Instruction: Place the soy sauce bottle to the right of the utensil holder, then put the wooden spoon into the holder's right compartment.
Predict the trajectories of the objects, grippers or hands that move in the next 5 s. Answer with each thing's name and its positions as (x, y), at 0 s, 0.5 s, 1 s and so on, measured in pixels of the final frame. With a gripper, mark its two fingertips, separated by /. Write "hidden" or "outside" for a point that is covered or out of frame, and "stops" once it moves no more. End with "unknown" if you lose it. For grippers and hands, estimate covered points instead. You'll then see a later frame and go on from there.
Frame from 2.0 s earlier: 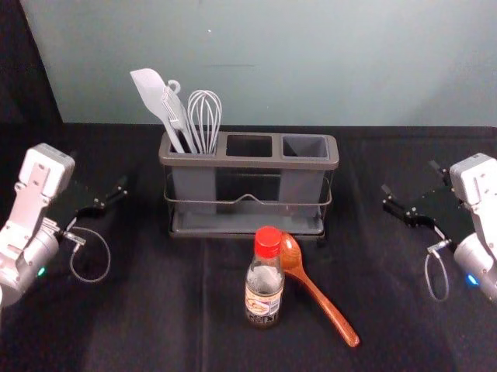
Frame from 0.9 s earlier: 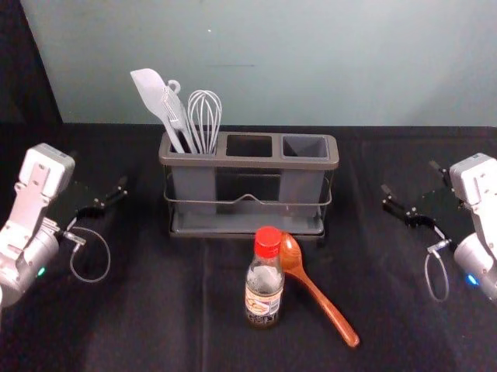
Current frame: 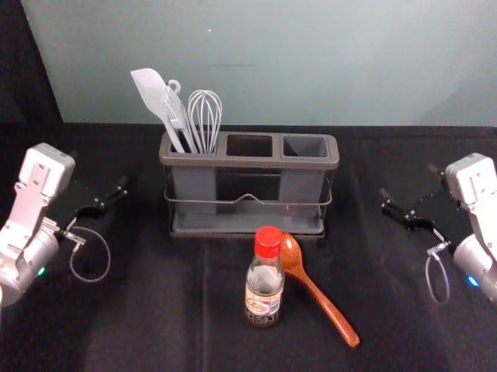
soy sauce bottle with red cap: (265, 280) (265, 280) (265, 280) (265, 280) (265, 280) (264, 281) (262, 278) (263, 279) (264, 278) (270, 270) (344, 253)
robot's right gripper: (387, 196)/(431, 171) (373, 221)/(413, 187) (349, 243)/(393, 208) (323, 264)/(371, 229) (280, 265)/(331, 230) (244, 251)/(298, 219) (234, 246)/(287, 215) (234, 243)/(282, 217) (247, 235)/(269, 223) (254, 226)/(275, 215) (331, 210)/(352, 198)

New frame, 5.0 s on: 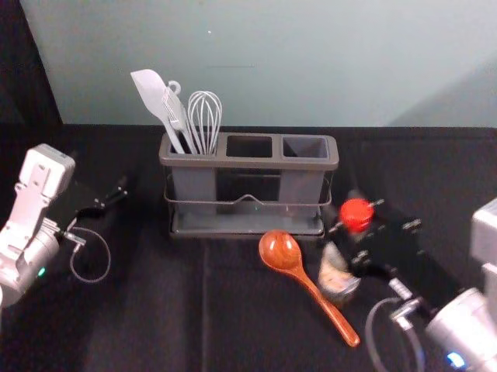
soy sauce bottle with red cap: (344, 253) (381, 224) (370, 196) (362, 184) (356, 183) (349, 181) stops
robot's right gripper: (331, 210)/(352, 198) (380, 183)/(399, 171) (359, 155)/(376, 145) (361, 139)/(378, 132) (357, 140)/(373, 134) (351, 142)/(375, 133) (358, 118)/(404, 101) (322, 154)/(371, 127) (287, 230)/(331, 203) (283, 239)/(326, 213) (283, 241)/(326, 215)

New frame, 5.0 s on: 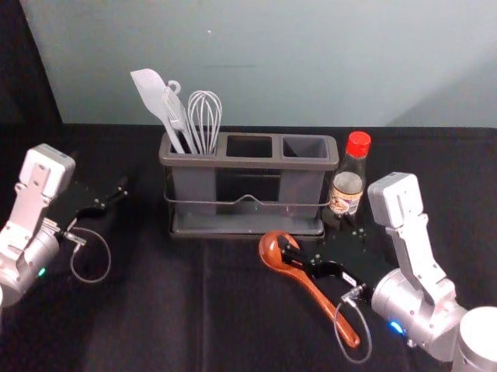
robot's right gripper: (283, 241)/(326, 215) (287, 265)/(329, 240) (276, 266)/(316, 242) (265, 264)/(305, 240) (261, 262)/(301, 240) (262, 262)/(302, 240) (260, 262)/(300, 239) (259, 260)/(299, 237) (259, 260)/(298, 237) (260, 263)/(299, 240) (264, 261)/(297, 242)

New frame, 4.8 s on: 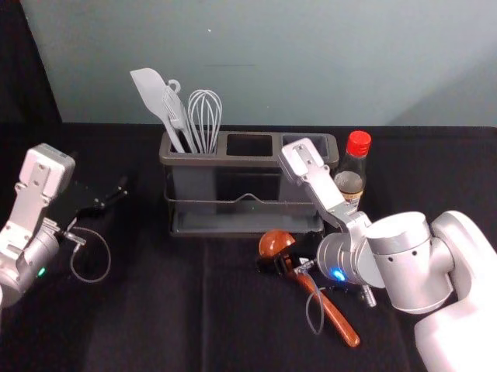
wooden spoon: (304, 280) (304, 284) (323, 267) (343, 251) (349, 232) (352, 212) (355, 191) (346, 121) (313, 61) (313, 54) (310, 73)
robot's right gripper: (261, 262)/(297, 241) (262, 264)/(295, 244) (266, 276)/(300, 252) (293, 240)/(332, 215) (310, 166)/(360, 139) (314, 160)/(365, 134) (316, 159)/(367, 132) (300, 82)/(347, 47) (275, 28)/outside (285, 16)/outside (288, 38)/(329, 21)

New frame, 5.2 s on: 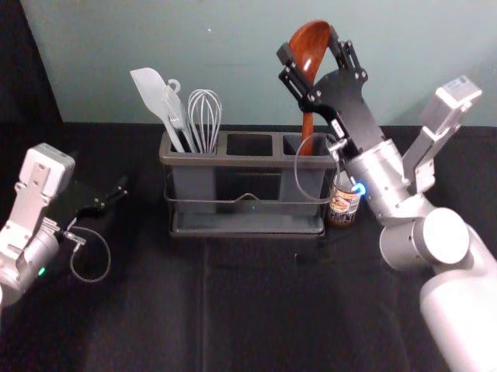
wooden spoon: (308, 87) (305, 119) (299, 133) (294, 147) stops
robot's right gripper: (286, 53)/(326, 37) (284, 83)/(323, 68) (281, 95)/(320, 80) (282, 79)/(332, 61) (318, 30)/(377, 4) (417, 16)/outside (425, 111)/(482, 96) (412, 159)/(464, 145) (412, 155)/(464, 142) stops

